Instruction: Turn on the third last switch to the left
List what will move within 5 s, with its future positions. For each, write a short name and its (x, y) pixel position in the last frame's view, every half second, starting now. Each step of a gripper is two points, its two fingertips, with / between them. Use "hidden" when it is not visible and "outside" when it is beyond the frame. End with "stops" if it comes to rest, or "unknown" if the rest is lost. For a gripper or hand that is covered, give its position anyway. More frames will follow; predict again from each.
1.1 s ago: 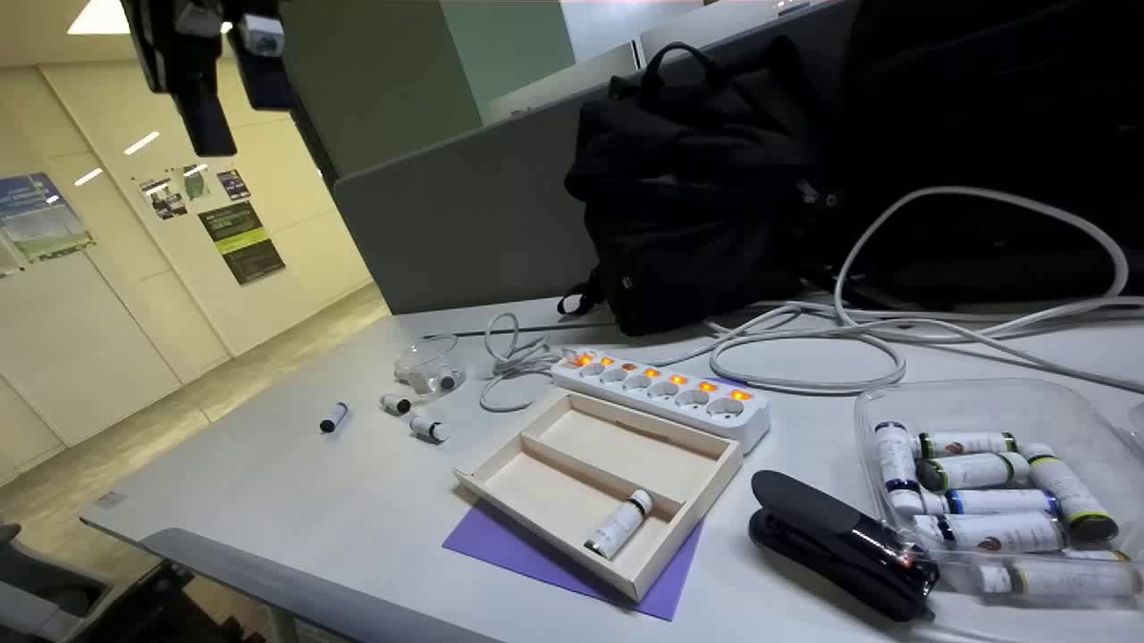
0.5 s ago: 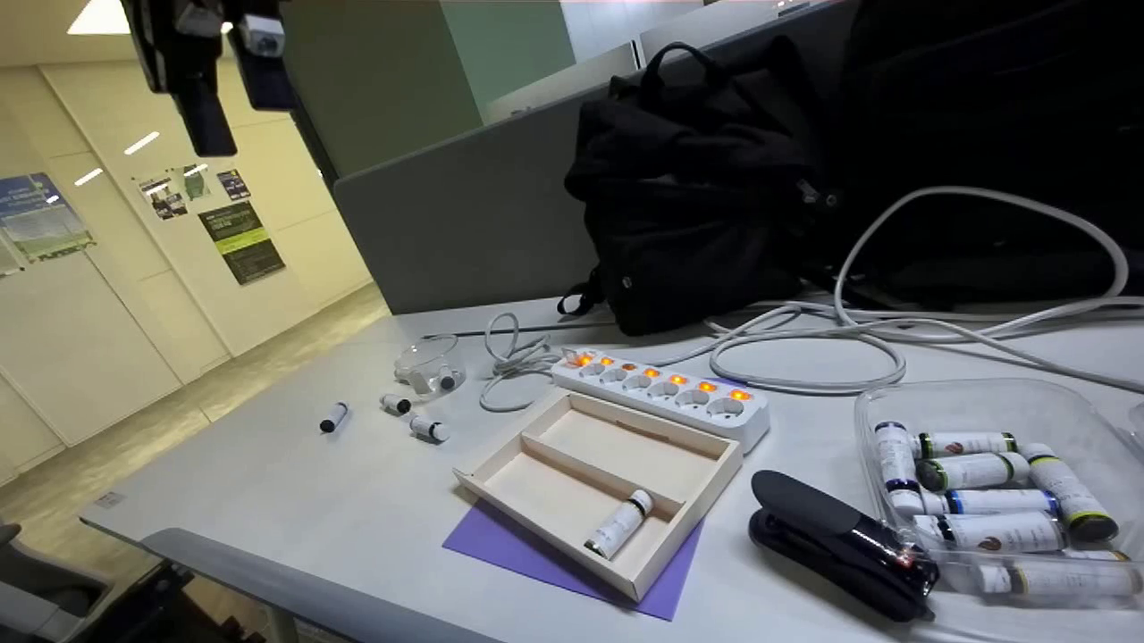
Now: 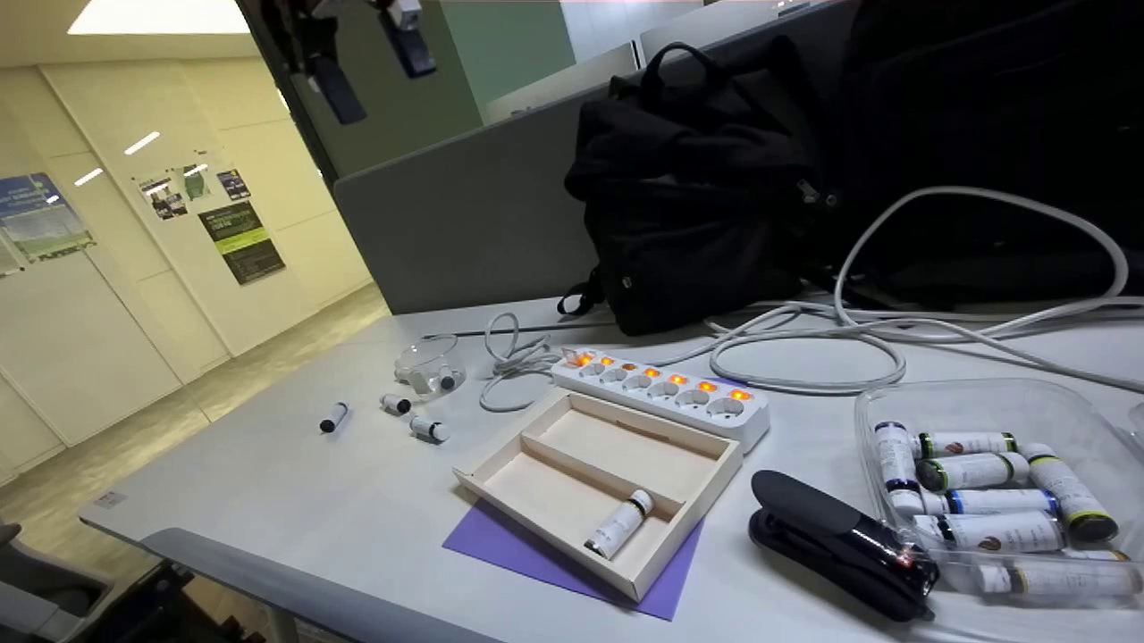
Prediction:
black two-finger robot gripper: (352, 118)/(422, 71) (494, 122)/(571, 79) (555, 152)/(619, 117) (596, 188)/(643, 162) (622, 272)/(642, 261) (633, 338)/(641, 335) (631, 361)/(639, 359) (629, 367)/(638, 365) stops

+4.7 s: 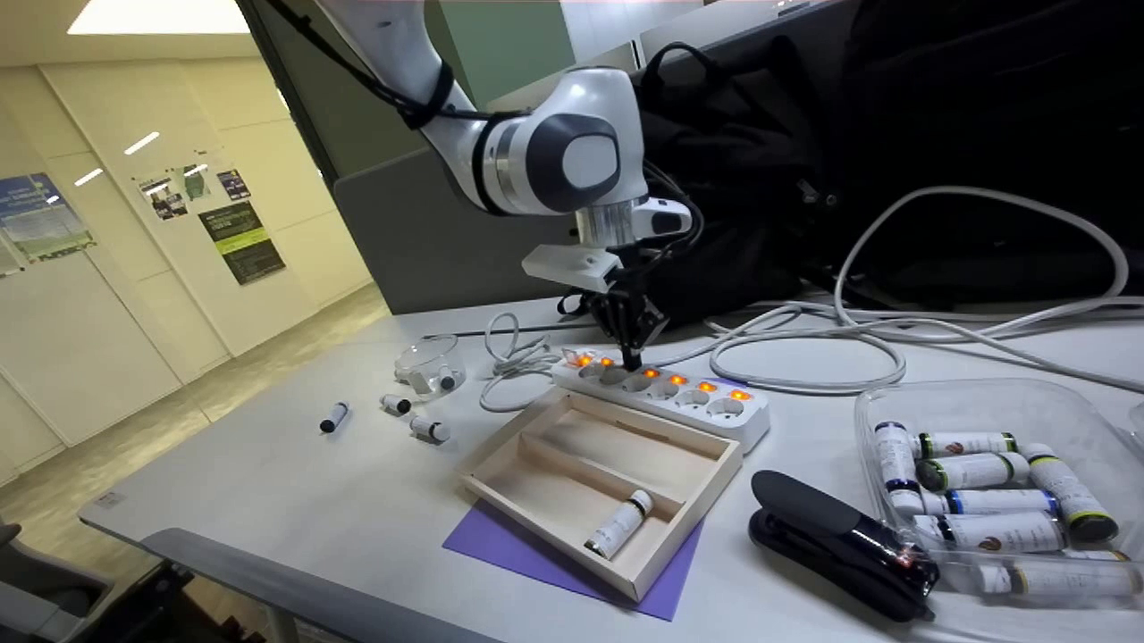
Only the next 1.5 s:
black two-finger robot gripper: (629, 370)/(638, 368) (629, 370)/(638, 368) (623, 356)/(632, 355) (618, 347)/(627, 347)

